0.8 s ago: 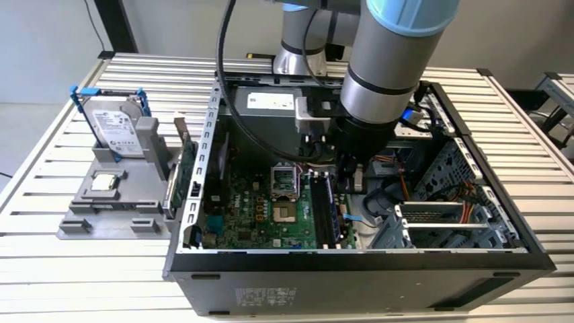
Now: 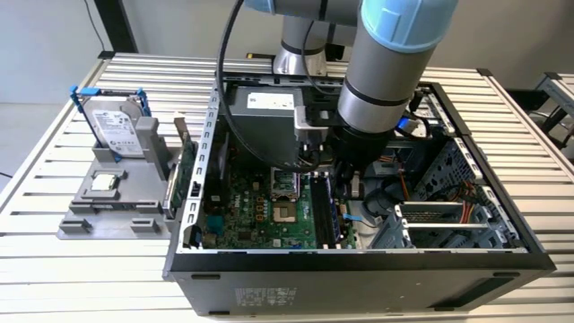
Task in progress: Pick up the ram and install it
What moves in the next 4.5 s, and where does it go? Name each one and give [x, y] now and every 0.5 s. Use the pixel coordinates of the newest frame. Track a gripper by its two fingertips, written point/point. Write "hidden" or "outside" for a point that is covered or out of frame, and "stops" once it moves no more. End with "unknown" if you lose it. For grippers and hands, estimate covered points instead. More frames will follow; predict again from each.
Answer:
gripper: [336, 195]/[336, 195] [335, 198]/[335, 198] [334, 200]/[334, 200] [334, 201]/[334, 201] [337, 194]/[337, 194] [340, 186]/[340, 186] [343, 177]/[343, 177] [346, 168]/[346, 168] [350, 158]/[350, 158] [354, 147]/[354, 147]

